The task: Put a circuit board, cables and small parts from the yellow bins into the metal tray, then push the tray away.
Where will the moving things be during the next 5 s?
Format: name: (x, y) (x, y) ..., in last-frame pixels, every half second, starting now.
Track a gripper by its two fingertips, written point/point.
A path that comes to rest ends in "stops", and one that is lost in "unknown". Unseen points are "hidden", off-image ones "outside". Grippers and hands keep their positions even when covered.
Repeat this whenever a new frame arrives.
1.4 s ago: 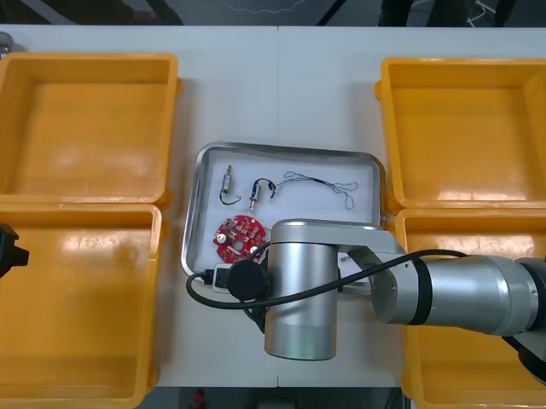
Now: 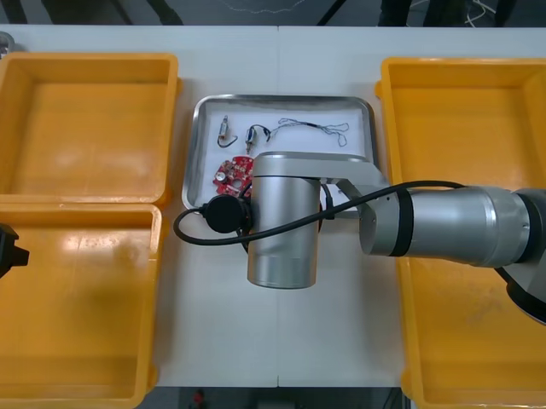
metal tray: (282, 155) (284, 130) (278, 110) (280, 93) (283, 80) stops
robot's right gripper: (279, 215)/(280, 209) (282, 188)/(283, 182) (277, 164)/(277, 158) (279, 146)/(279, 140) (282, 135)/(282, 130) (280, 141)/(281, 116) (277, 148)/(282, 121) (297, 169)/(308, 140) (309, 172)/(331, 148) (385, 188)/(412, 174) (465, 201)/(495, 199)

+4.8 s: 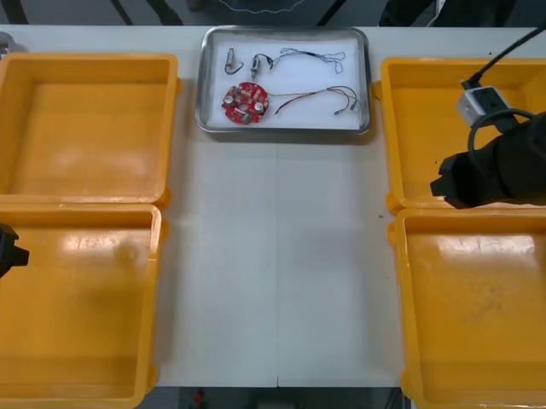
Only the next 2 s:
robot's right gripper: (436, 191)/(465, 185) (498, 227)/(530, 229) (521, 236)/outside (524, 240)/outside (524, 240)/outside

